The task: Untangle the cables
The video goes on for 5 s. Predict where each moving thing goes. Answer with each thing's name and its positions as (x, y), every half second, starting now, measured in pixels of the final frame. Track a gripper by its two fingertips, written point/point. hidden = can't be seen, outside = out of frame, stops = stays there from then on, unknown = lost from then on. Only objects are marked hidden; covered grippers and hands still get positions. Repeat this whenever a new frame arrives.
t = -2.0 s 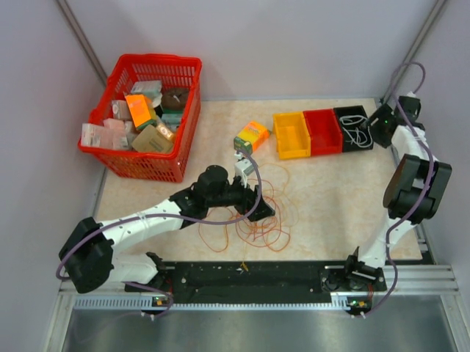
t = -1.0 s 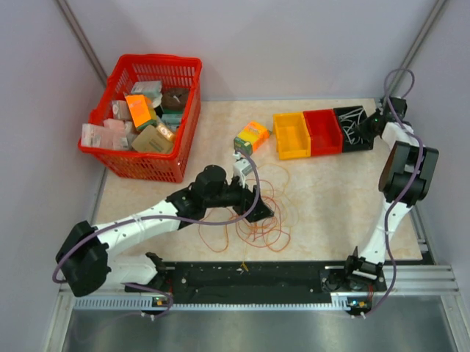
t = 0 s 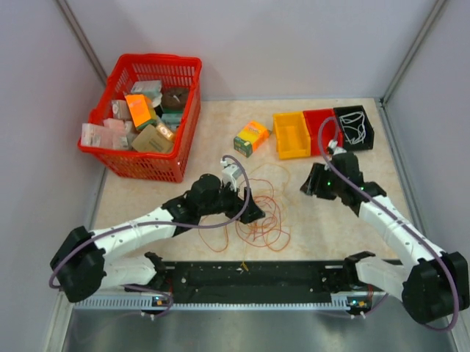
orange cable: (251, 222) (251, 222) (252, 224) (255, 217) (259, 210) (257, 217) (253, 223) (255, 217) (252, 210) (253, 214) (254, 222)
yellow cable: (275, 213) (275, 213) (283, 192) (338, 154) (394, 114) (354, 108) (331, 117) (354, 111) (393, 111) (356, 121) (348, 118)
yellow cable: (261, 220) (261, 220) (261, 220) (259, 218) (257, 215) stops
robot's left gripper: (249, 208)/(264, 214) (271, 209)/(285, 211) (260, 208)/(272, 207) (249, 207)/(260, 206) (242, 205)/(254, 205) (268, 187)/(275, 196) (295, 191)/(304, 204) (267, 212)/(267, 212) (223, 191)/(223, 191) (238, 197)/(252, 206) (294, 195)/(304, 213)
robot's right gripper: (302, 188)/(313, 191) (292, 211)/(295, 212) (302, 166)/(302, 166) (370, 92)/(371, 92) (448, 63)/(448, 63) (340, 111)/(341, 111) (358, 105)/(358, 105) (408, 91)/(408, 91) (453, 99)/(454, 99) (387, 106)/(388, 106) (372, 109)/(372, 109)

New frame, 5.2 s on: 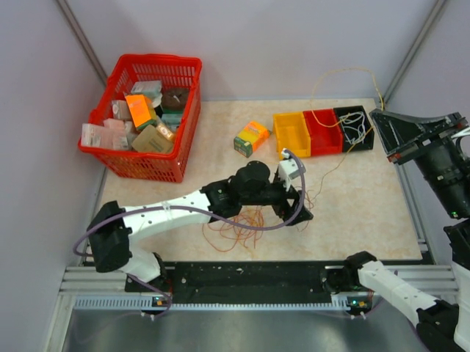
orange cable: (251, 223) (251, 223) (251, 223) (251, 222) (250, 220) (242, 221) (235, 222) (235, 223) stops
yellow cable: (345, 117) (346, 116) (347, 114) (348, 113) (352, 111) (372, 109) (370, 126) (346, 137) (341, 125) (339, 119) (339, 118)
robot's left gripper: (300, 197)/(312, 216) (298, 197)/(313, 211) (301, 198)/(313, 211) (310, 191)/(318, 194) (304, 188)/(304, 188) (244, 205)/(244, 205) (236, 201)/(236, 201) (244, 205)/(244, 205) (252, 211)/(252, 211) stops
robot's right gripper: (372, 108)/(372, 108) (373, 105)/(373, 105) (375, 101)/(375, 101) (371, 100)/(372, 100) (374, 100)/(374, 100) (458, 86)/(459, 86) (389, 118)/(390, 118) (343, 132)/(343, 132) (355, 89)/(355, 89) (350, 71)/(350, 70) (357, 49)/(357, 49)

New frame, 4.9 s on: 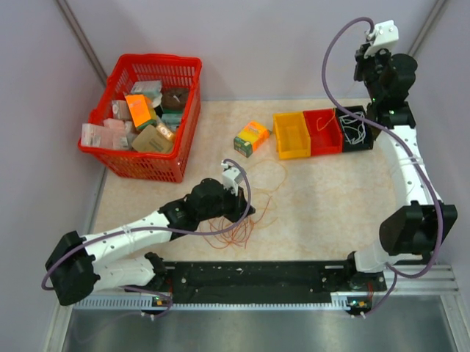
yellow cable: (341, 117) (333, 120) (334, 125) (332, 123) (328, 125) (327, 130) (327, 133) (324, 133) (324, 130) (329, 129) (330, 131)
robot's right gripper: (358, 51)/(358, 51) (341, 88)/(341, 87) (354, 94)/(355, 93) (360, 61)/(360, 61) (341, 102)/(341, 102) (341, 127)/(341, 127) (330, 133)/(330, 133) (321, 122)/(321, 122) (318, 128)/(318, 129) (310, 126)/(319, 130) (328, 113)/(343, 119)

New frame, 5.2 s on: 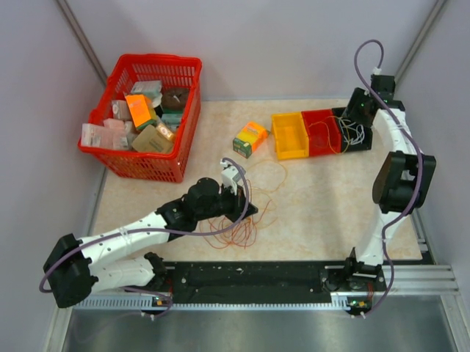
yellow cable: (331, 131) (331, 131) (331, 131) (328, 131) (322, 129) (320, 134) (322, 133) stops
yellow cable: (266, 183) (266, 183) (266, 183) (266, 183) (266, 183) (266, 183) (266, 183) (266, 183) (266, 187) (271, 183) (278, 178)
yellow cable: (257, 211) (257, 211) (257, 211) (257, 211) (257, 211) (257, 211) (257, 211) (257, 211) (258, 209) (262, 201) (268, 194)
robot's left gripper: (257, 210)/(257, 210) (259, 210)/(259, 210) (259, 210)/(259, 210) (259, 210)/(259, 210) (259, 210)/(259, 210) (259, 210)/(259, 210) (259, 209)/(259, 209) (261, 206)/(261, 206) (259, 197)/(259, 197) (238, 193)/(238, 193) (240, 204)/(240, 204)
robot's right gripper: (342, 116)/(355, 121) (348, 130)/(354, 132) (346, 141)/(349, 142) (347, 134)/(347, 134) (333, 118)/(333, 118) (325, 134)/(325, 134) (319, 132)/(333, 132) (306, 149)/(324, 150) (271, 200)/(282, 196) (271, 199)/(272, 198) (299, 140)/(300, 140)

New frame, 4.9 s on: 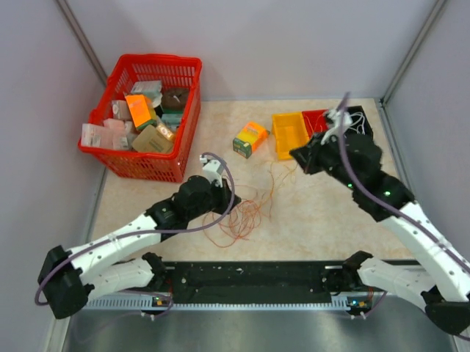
yellow cable: (275, 180) (293, 163) (312, 147) (328, 132) (326, 133) (323, 134) (323, 136) (323, 133) stops
yellow cable: (266, 194) (284, 194) (301, 194) (317, 194) (317, 194) (317, 194) (317, 194) (317, 194) (317, 194) (317, 193) (322, 186)
robot's left gripper: (239, 199)/(239, 199) (235, 206)/(240, 207) (233, 188)/(249, 198) (253, 197)/(265, 206) (254, 197)/(265, 207) (256, 197)/(267, 207) (255, 199)/(266, 209) stops
robot's right gripper: (291, 152)/(291, 152) (334, 124)/(334, 124) (353, 114)/(353, 114) (353, 91)/(353, 91) (345, 94)/(346, 94) (331, 113)/(331, 113) (316, 131)/(318, 130) (314, 130)/(339, 131) (318, 184)/(342, 193) (331, 207)/(341, 214) (335, 202)/(336, 202)

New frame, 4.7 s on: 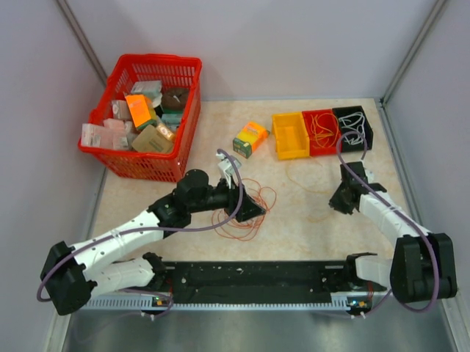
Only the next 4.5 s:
yellow cable: (316, 193) (326, 180) (345, 181) (339, 183) (337, 182) (336, 182) (333, 180) (328, 175) (323, 156) (318, 139)
robot's right gripper: (333, 206)/(336, 207) (347, 172)/(348, 173) (360, 124)/(364, 126) (341, 171)/(355, 185) (339, 190)/(344, 198) (341, 186)/(345, 194) (335, 181)/(341, 190) (336, 187)/(336, 188) (336, 156)/(336, 157) (323, 128)/(323, 128)

